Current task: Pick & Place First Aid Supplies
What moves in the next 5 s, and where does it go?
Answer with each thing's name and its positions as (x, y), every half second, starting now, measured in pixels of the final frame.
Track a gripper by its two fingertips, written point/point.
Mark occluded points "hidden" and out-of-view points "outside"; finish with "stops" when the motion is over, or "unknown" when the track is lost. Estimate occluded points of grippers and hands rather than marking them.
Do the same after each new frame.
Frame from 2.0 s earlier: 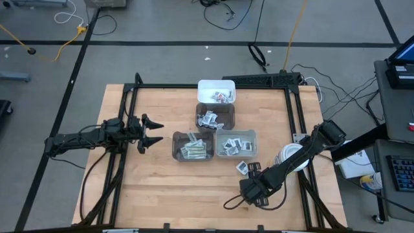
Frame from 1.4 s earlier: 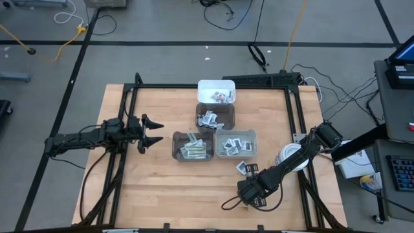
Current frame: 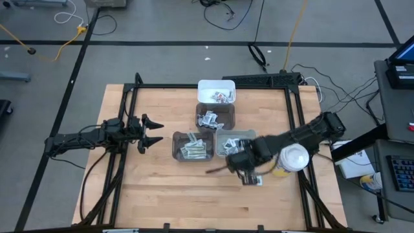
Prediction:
robot's right gripper: (241, 165)/(241, 164) (237, 139)/(237, 139) (231, 140)/(231, 140) (232, 143)/(232, 141) (232, 145)/(235, 136) (242, 154)/(240, 143) (259, 176)/(255, 166) (261, 191)/(257, 181) (259, 189)/(255, 180) (256, 182)/(256, 182) (259, 179)/(259, 179)

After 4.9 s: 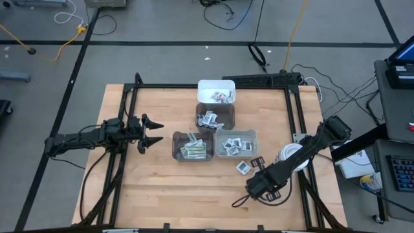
small white packet: (256, 174) hidden (244, 164) (238, 148) (237, 148) (237, 148) (237, 145) hidden (236, 143) stops
robot's right gripper: (259, 179)/(259, 179) (258, 173)/(258, 173) (247, 150)/(247, 150) (241, 134)/(241, 134) (238, 143)/(238, 143) (237, 147)/(237, 142) (238, 143)/(239, 136) (240, 158)/(240, 150) (244, 174)/(242, 166) (243, 179)/(242, 172) (241, 176)/(240, 172)

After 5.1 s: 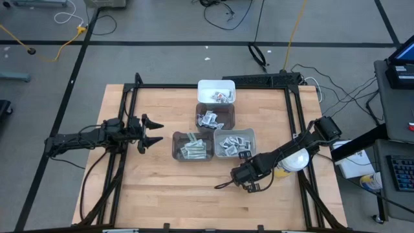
robot's right gripper: (241, 175)/(241, 173) (246, 171)/(246, 171) (246, 169)/(246, 169) (239, 153)/(239, 153) (236, 138)/(236, 138) (227, 143)/(227, 143) (225, 148)/(225, 144) (226, 135)/(226, 124) (248, 96)/(255, 85) (270, 94)/(278, 87) (269, 102)/(276, 95)

